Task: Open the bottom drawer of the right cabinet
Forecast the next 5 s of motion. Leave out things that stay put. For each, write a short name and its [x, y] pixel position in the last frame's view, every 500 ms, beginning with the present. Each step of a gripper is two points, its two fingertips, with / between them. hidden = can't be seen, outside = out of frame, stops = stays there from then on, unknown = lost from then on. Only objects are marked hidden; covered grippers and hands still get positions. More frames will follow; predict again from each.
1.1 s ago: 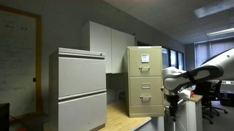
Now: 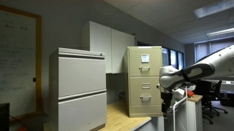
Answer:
gripper: [168, 111]/[166, 116] [154, 101]/[148, 103] [150, 97]/[143, 96] [153, 96]/[146, 93] [154, 98]/[147, 94] [155, 100]/[147, 95] [157, 101]/[150, 97] [153, 98]/[148, 97] stops

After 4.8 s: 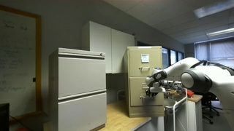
beige metal drawer: [147, 91] [148, 92] [149, 94] [151, 96] [153, 98] [155, 99] [156, 101] [158, 102] stops
gripper: [152, 97]/[150, 97] [153, 99]/[151, 98] [156, 101]/[154, 101] [159, 104]/[157, 103] [162, 106]/[160, 105] [164, 108]/[162, 107] [165, 110]/[164, 109] [169, 113]/[168, 112] [170, 114]/[169, 112] [173, 115]/[169, 112] [183, 117]/[175, 115]

